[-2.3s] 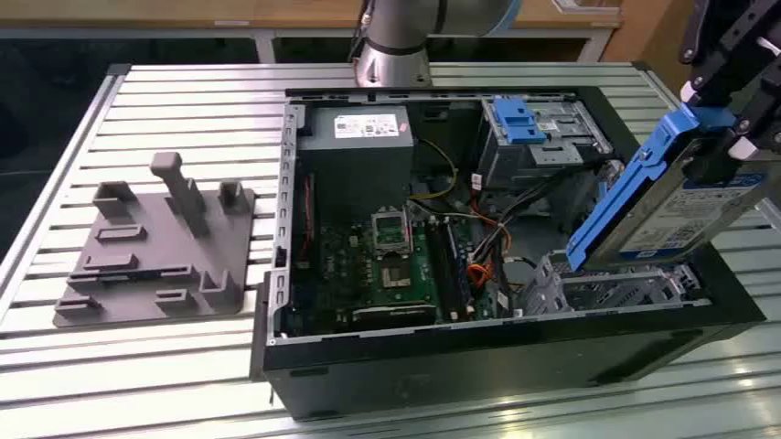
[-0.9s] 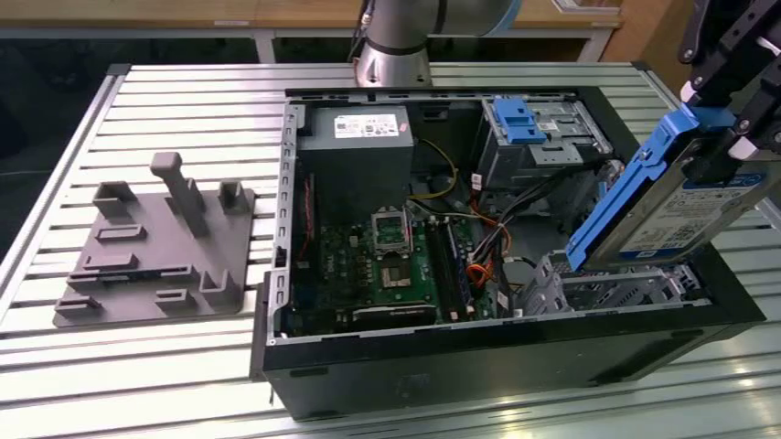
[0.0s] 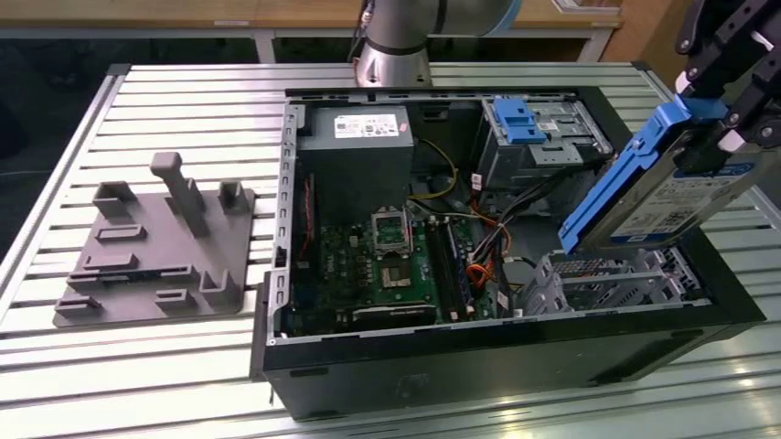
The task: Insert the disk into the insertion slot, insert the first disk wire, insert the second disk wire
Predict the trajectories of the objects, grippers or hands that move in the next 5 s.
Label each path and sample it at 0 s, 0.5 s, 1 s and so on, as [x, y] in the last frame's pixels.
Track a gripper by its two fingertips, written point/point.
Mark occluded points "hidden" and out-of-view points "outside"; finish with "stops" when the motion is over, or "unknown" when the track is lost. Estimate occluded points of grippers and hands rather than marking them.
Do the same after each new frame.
gripper: [666, 132]/[687, 162] [665, 132]/[687, 161] [675, 133]/[696, 162] [681, 134]/[703, 163] [677, 133]/[698, 162] [669, 131]/[690, 158] [666, 136]/[686, 163] [665, 141]/[684, 168] [661, 146]/[680, 174] [656, 152]/[675, 179] [654, 156]/[672, 183]

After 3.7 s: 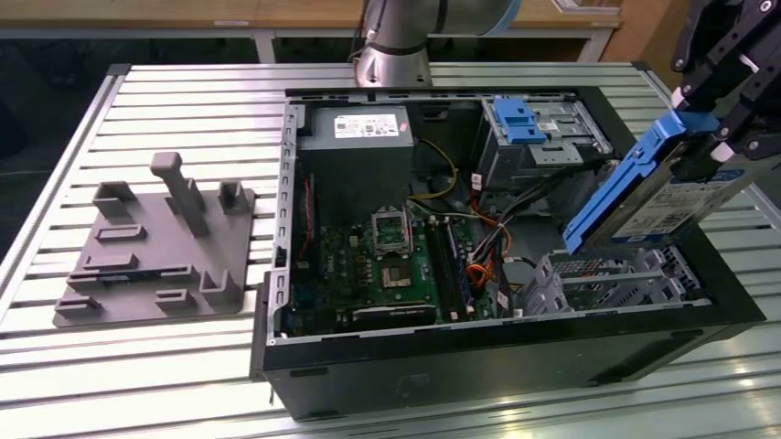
hard disk in blue caddy: [672, 182] [671, 185] [669, 188] [667, 191] [665, 194] [663, 195] [662, 196] [661, 198] [660, 199] stops
gripper: [663, 143]/[683, 170] [659, 149]/[678, 176] [655, 154]/[674, 181] [654, 156]/[672, 183] [653, 156]/[672, 183] [652, 158]/[670, 185] [649, 160]/[668, 187] [648, 162]/[666, 189] [649, 164]/[667, 191] stops

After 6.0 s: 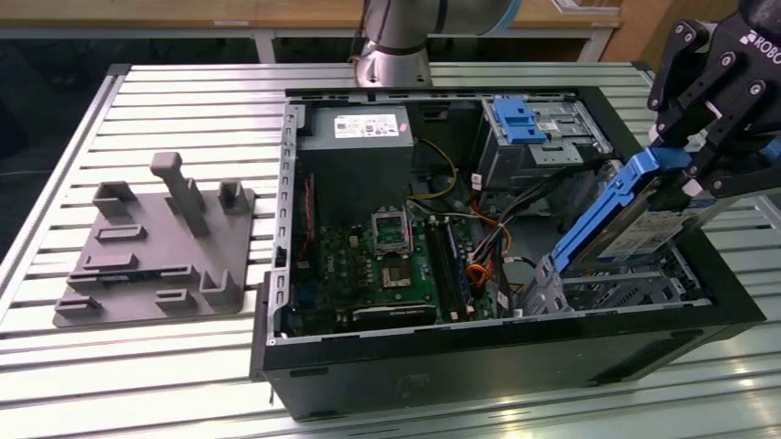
hard disk in blue caddy: [654, 210] [651, 212] [649, 213] [650, 213] [652, 212] [651, 213] [649, 216] [646, 221] [640, 229] [636, 236] [631, 242]
gripper: [642, 174]/[659, 202] [640, 177]/[657, 205] [637, 181]/[654, 208] [638, 179]/[655, 206] [638, 176]/[655, 203] [637, 178]/[654, 205] [635, 182]/[652, 209] [632, 189]/[648, 215] [626, 197]/[642, 224] [623, 202]/[638, 228] [618, 209]/[633, 235]

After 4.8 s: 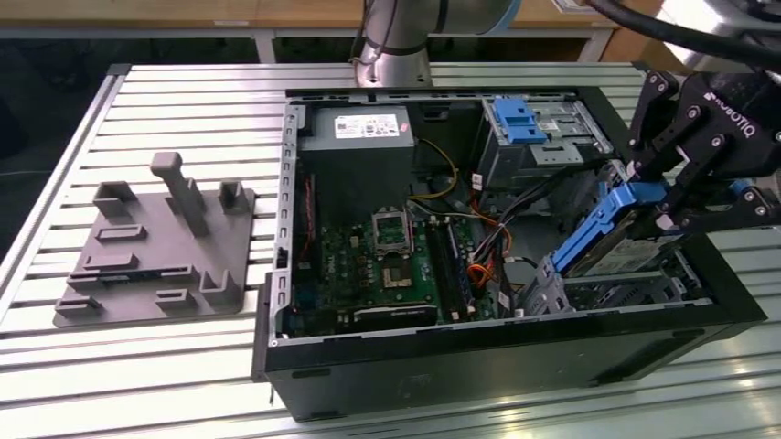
hard disk in blue caddy: [633, 239] [626, 246] [607, 267] [585, 290] stops
gripper: [620, 206]/[635, 232] [615, 213]/[630, 239] [611, 211]/[630, 246] [609, 205]/[634, 250] [608, 205]/[633, 250] [608, 205]/[633, 250] [608, 205]/[633, 251] [610, 206]/[632, 251] [614, 214]/[638, 258] [618, 221]/[645, 263] [618, 213]/[645, 253]

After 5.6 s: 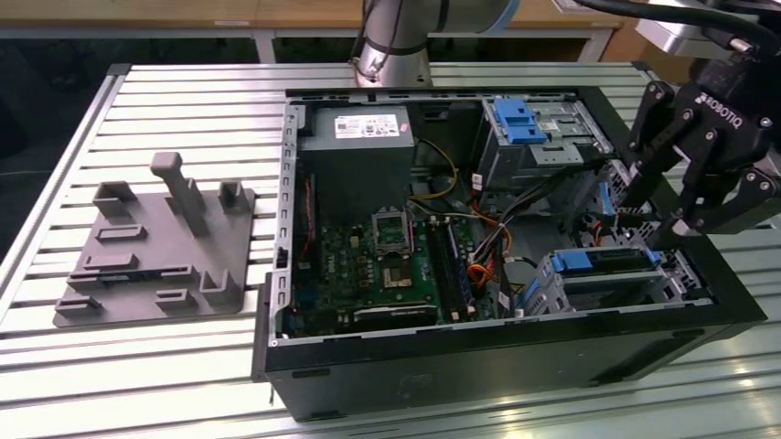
gripper: [629, 208]/[657, 246] [641, 212]/[670, 250] [650, 217]/[682, 254] [649, 215]/[681, 251] [644, 204]/[674, 238] [636, 197]/[664, 228] [628, 194]/[655, 223] [626, 196]/[653, 224] [627, 201]/[655, 229] stops

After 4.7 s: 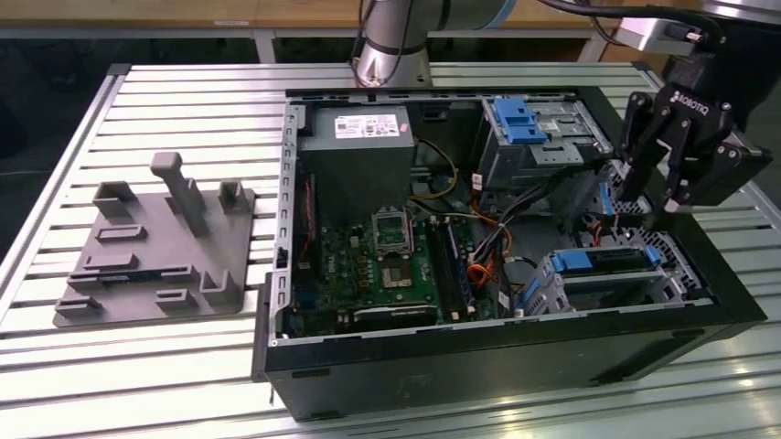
gripper: [626, 204]/[653, 230] [624, 202]/[651, 228] [624, 206]/[647, 227] [627, 211]/[642, 225] [626, 213]/[640, 227] [625, 213]/[640, 228] [625, 214]/[639, 228] [625, 214]/[639, 229] [625, 215]/[638, 228] [629, 220]/[633, 224] [629, 220]/[633, 224]

